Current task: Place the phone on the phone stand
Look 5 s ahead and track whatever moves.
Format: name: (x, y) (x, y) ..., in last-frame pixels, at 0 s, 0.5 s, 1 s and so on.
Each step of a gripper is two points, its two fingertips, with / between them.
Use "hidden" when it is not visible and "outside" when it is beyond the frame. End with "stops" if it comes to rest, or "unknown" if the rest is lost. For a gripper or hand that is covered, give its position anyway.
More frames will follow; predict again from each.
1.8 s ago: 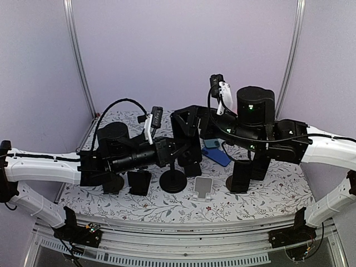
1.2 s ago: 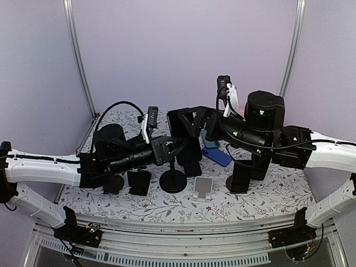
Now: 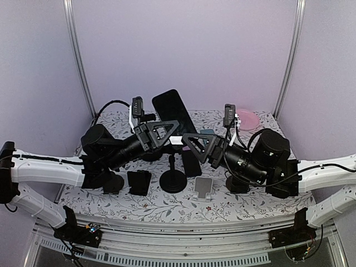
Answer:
black phone: (175, 119) (173, 116) (181, 131) (191, 149) (192, 191) (188, 214) (186, 218) (183, 220) (181, 213) (184, 181) (187, 151)
robot's left gripper: (177, 122)/(177, 122) (176, 119)/(175, 119) (166, 124)/(166, 122) (139, 126)/(144, 131) (150, 140)/(157, 151) (162, 177)/(166, 193) (173, 210)/(173, 225) (175, 225)/(175, 226) (170, 219)/(170, 221) (177, 184)/(178, 186) (183, 161)/(184, 162)
robot's right gripper: (183, 136)/(191, 137) (185, 133)/(186, 133) (196, 143)/(197, 143) (213, 159)/(214, 158) (210, 197)/(210, 196) (205, 217)/(205, 216) (201, 217)/(201, 216) (202, 219)/(202, 218) (192, 212)/(199, 187) (198, 158)/(217, 146) (212, 127)/(229, 132)

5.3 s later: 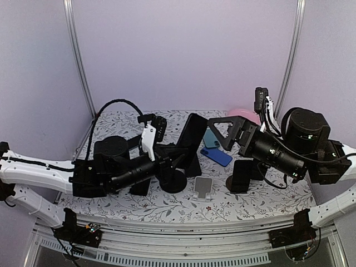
black phone: (189, 141) (198, 139) (200, 141) (201, 143) (203, 146) (204, 155) (204, 164) (204, 172) (204, 179) (203, 181) (205, 181)
robot's left gripper: (185, 149)/(186, 150) (194, 146)/(196, 148) (197, 147)/(199, 148) (198, 150)/(199, 151) (191, 145)/(202, 154) (160, 131)/(174, 137) (137, 121)/(149, 124) (134, 122)/(145, 124) stops
robot's right gripper: (209, 121)/(227, 128) (201, 120)/(221, 128) (200, 119)/(219, 129) (196, 124)/(212, 131) (198, 127)/(214, 133) (201, 134)/(218, 139) (196, 148)/(215, 151) (196, 151)/(214, 154) (197, 164)/(215, 165) (196, 168)/(215, 169) (196, 167)/(215, 167)

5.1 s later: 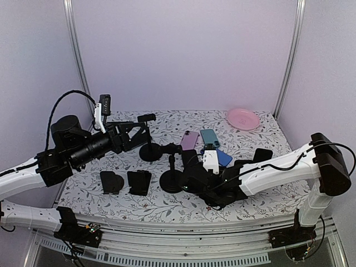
black phone: (206, 181) hidden (213, 174) stops
robot's right gripper: (197, 167)/(216, 167) (200, 165)/(219, 165) (206, 162)/(224, 163) (205, 162)/(223, 161) (206, 161)/(224, 162) (206, 161)/(224, 163) (206, 161)/(224, 163) (204, 162)/(228, 163) (201, 156)/(225, 157) (201, 145)/(226, 146) (215, 103)/(236, 106)

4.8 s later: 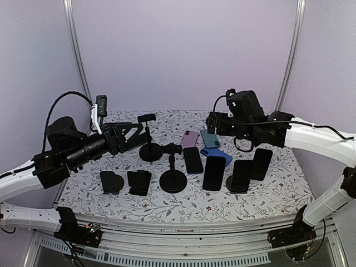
teal phone: (210, 139) (210, 139) (210, 139) (210, 139) (210, 138) (212, 135) (214, 132) stops
blue phone: (216, 156) (216, 156) (216, 156) (216, 156) (218, 154) (223, 149) (228, 145) stops
robot's left gripper: (132, 124)/(142, 126) (130, 117)/(140, 117) (130, 117)/(140, 116) (128, 113)/(138, 111) (128, 111)/(138, 109) (127, 108)/(137, 106) (128, 109)/(137, 106) (128, 109)/(137, 107) (127, 106)/(137, 104) (128, 105)/(137, 102) (127, 103)/(136, 101)
robot's right gripper: (207, 121)/(230, 123) (213, 113)/(230, 111) (209, 147)/(222, 140) (210, 159)/(222, 149) (209, 158)/(222, 148) (219, 145)/(232, 139) (220, 147)/(235, 141) (219, 148)/(230, 142) (215, 144)/(223, 141) (210, 127)/(225, 121) (208, 136)/(222, 129)

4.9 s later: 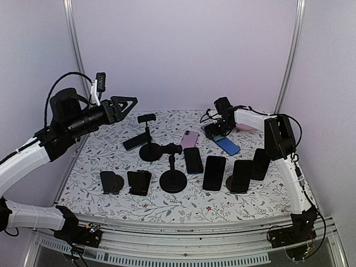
teal phone: (213, 132) (213, 133) (212, 130) (207, 115) (190, 104) (171, 107) (160, 121) (146, 126) (149, 144) (157, 160) (161, 165)
robot's left gripper: (127, 103)/(136, 100) (127, 104)/(136, 101) (128, 103)/(137, 100) (134, 108)/(142, 103) (148, 108)/(156, 101) (161, 112)/(168, 104) (160, 120)/(160, 119) (146, 115)/(146, 115) (141, 125)/(142, 126) (166, 157)/(167, 158) (168, 172)/(169, 173)
robot's right gripper: (208, 135)/(222, 129) (207, 137)/(218, 132) (207, 135)/(218, 132) (203, 113)/(216, 110) (186, 106)/(200, 101) (163, 118)/(179, 108) (156, 137)/(173, 125) (157, 132)/(182, 120) (174, 122)/(191, 119) (185, 122)/(195, 124) (174, 130)/(185, 131)

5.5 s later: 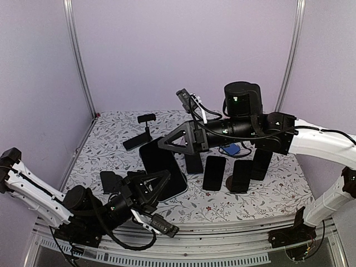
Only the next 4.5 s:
teal phone: (163, 169) (164, 169) (164, 168) (164, 168) (180, 141) (203, 132) (210, 138) (205, 143) (186, 149) (175, 149)
robot's left gripper: (170, 174)/(171, 174) (171, 174)/(171, 175) (172, 174)/(172, 175) (162, 160)/(175, 174) (157, 148)/(178, 172) (147, 133)/(174, 166) (136, 127)/(153, 138) (143, 137)/(152, 140) (150, 142)/(154, 146) (160, 147)/(159, 151)
robot's right gripper: (159, 145)/(166, 144) (157, 149)/(161, 149) (157, 150)/(159, 151) (157, 144)/(158, 145) (182, 118)/(183, 119) (210, 112)/(211, 113) (216, 119)/(218, 119) (210, 124)/(211, 124) (186, 130)/(187, 130) (172, 133)/(172, 132)

